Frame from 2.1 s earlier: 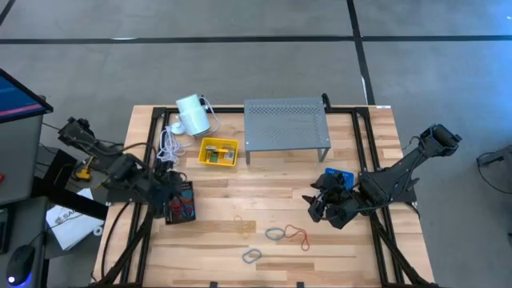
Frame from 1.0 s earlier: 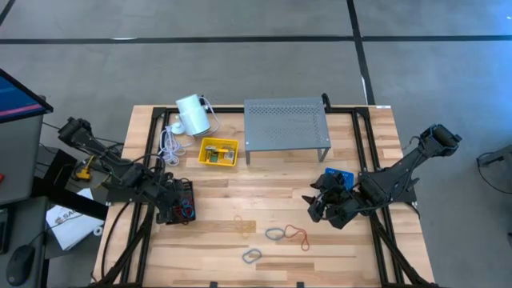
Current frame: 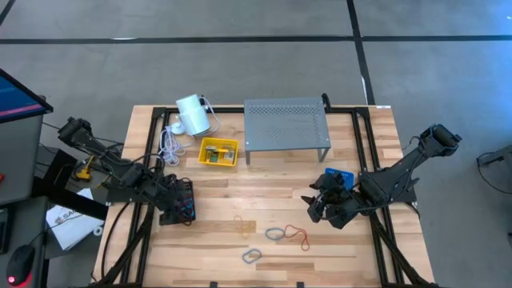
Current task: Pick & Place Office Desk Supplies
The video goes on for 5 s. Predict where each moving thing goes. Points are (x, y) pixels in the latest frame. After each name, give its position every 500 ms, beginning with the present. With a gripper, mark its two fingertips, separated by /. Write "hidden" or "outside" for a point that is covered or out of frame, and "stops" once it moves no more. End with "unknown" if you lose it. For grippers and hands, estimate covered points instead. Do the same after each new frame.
robot's left gripper: (183, 202)/(183, 213) (178, 204)/(178, 216) (180, 201)/(181, 213) (177, 196)/(179, 208) (202, 199)/(201, 212) (228, 213)/(222, 225) (239, 221)/(232, 232) (240, 223)/(232, 233) (237, 227)/(233, 232) stops

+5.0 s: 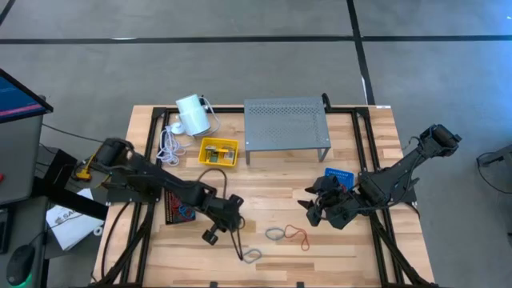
yellow rubber band: (238, 223) (226, 210) hidden (186, 197) (184, 197) (184, 197) (185, 198) (186, 198) hidden hidden hidden
robot's left gripper: (234, 230)/(234, 230) (228, 216)/(228, 216) (214, 200)/(214, 200) (187, 190)/(187, 190) (176, 188)/(176, 188) (175, 198)/(175, 198) (177, 205)/(177, 205) (177, 206)/(177, 206) (180, 209)/(180, 209) (179, 210)/(179, 210) (180, 214)/(180, 214)

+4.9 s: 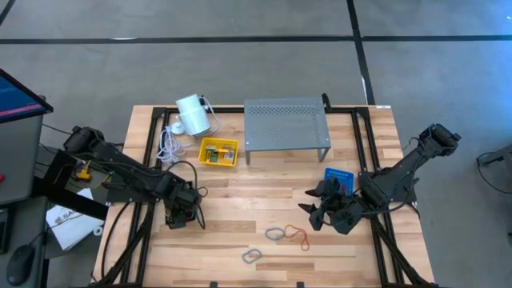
robot's left gripper: (180, 214)/(180, 214) (181, 210)/(181, 215) (181, 201)/(182, 212) (185, 202)/(186, 211) (217, 198)/(211, 208) (239, 202)/(236, 210) stops
robot's right gripper: (299, 204)/(305, 193) (299, 205)/(306, 193) (299, 205)/(306, 193) (299, 205)/(306, 193) (290, 215)/(293, 201) (294, 225)/(297, 217) (299, 234)/(303, 225) (304, 233)/(310, 224) (303, 235)/(308, 226) (306, 231)/(306, 230) (303, 227)/(303, 227)

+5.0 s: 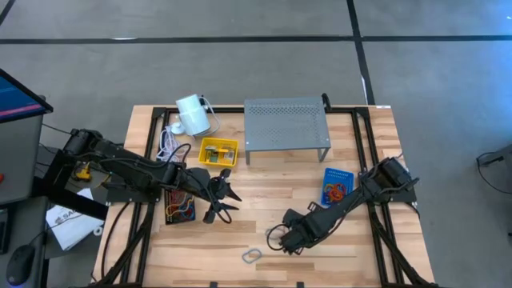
red rubber band: hidden hidden (271, 220) (266, 216) (258, 210) (254, 210) (252, 211) (248, 213) (217, 202) (190, 201) (183, 198)
robot's left gripper: (242, 202)/(239, 209) (243, 201)/(240, 209) (249, 186)/(248, 195) (254, 201)/(249, 211) (259, 201)/(254, 212) (256, 207)/(254, 212) (252, 217)/(252, 217) (249, 216)/(249, 216) (231, 198)/(231, 198) (204, 193)/(204, 193) (186, 192)/(186, 192)
robot's right gripper: (303, 227)/(303, 227) (299, 218)/(299, 218) (285, 211)/(285, 211) (274, 206)/(274, 206) (266, 201)/(266, 201) (262, 198)/(262, 198) (262, 202)/(262, 201) (258, 211)/(263, 195) (258, 195)/(263, 181) (289, 182)/(295, 173) (303, 192)/(309, 184)

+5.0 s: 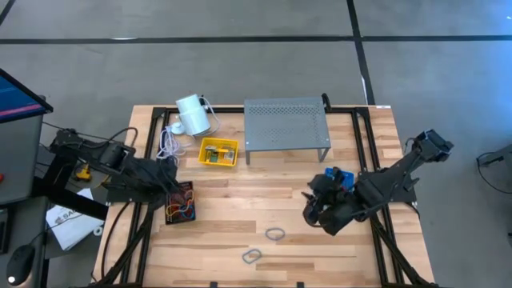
light blue rubber band: (274, 234) (274, 234) (274, 234) (274, 234) (274, 234) (274, 234) (275, 233) (276, 228) (277, 224) (276, 219) (266, 215)
robot's left gripper: (186, 192)/(186, 192) (179, 197)/(179, 197) (180, 200)/(180, 200) (177, 196)/(178, 203) (186, 199)/(186, 210) (204, 203)/(202, 215) (218, 204)/(212, 217) (223, 201)/(217, 214) (224, 197)/(219, 211) (232, 198)/(228, 212) (248, 197)/(245, 210)
robot's right gripper: (303, 192)/(309, 184) (293, 199)/(298, 191) (279, 216)/(282, 207) (280, 229)/(281, 220) (280, 234)/(280, 225) (281, 240)/(282, 231) (283, 243)/(283, 234) (283, 234)/(283, 234) (282, 231)/(282, 231) (279, 223)/(279, 223) (266, 216)/(266, 216)

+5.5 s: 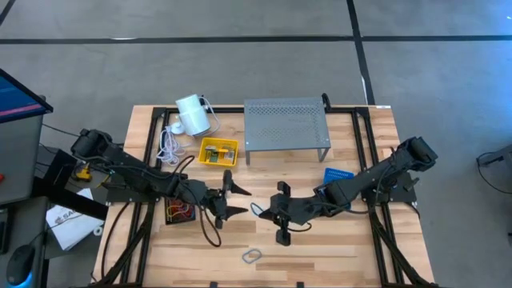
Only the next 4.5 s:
light blue rubber band: (258, 210) (254, 210) (250, 209) (248, 208) (241, 198) (218, 196) (195, 198) (186, 203) hidden hidden
robot's left gripper: (251, 196)/(248, 210) (252, 202)/(248, 217) (250, 212)/(249, 215) (250, 213)/(250, 213) (250, 207)/(250, 207) (225, 201)/(225, 201) (194, 204)/(194, 204) (182, 205)/(182, 205) (179, 204)/(179, 204) (179, 202)/(179, 206)
robot's right gripper: (260, 216)/(260, 216) (254, 212)/(254, 212) (252, 212)/(252, 212) (251, 213)/(251, 211) (245, 211)/(247, 196) (245, 210)/(246, 197) (252, 206)/(254, 196) (254, 213)/(255, 205) (255, 221)/(256, 213) (255, 219)/(256, 211)

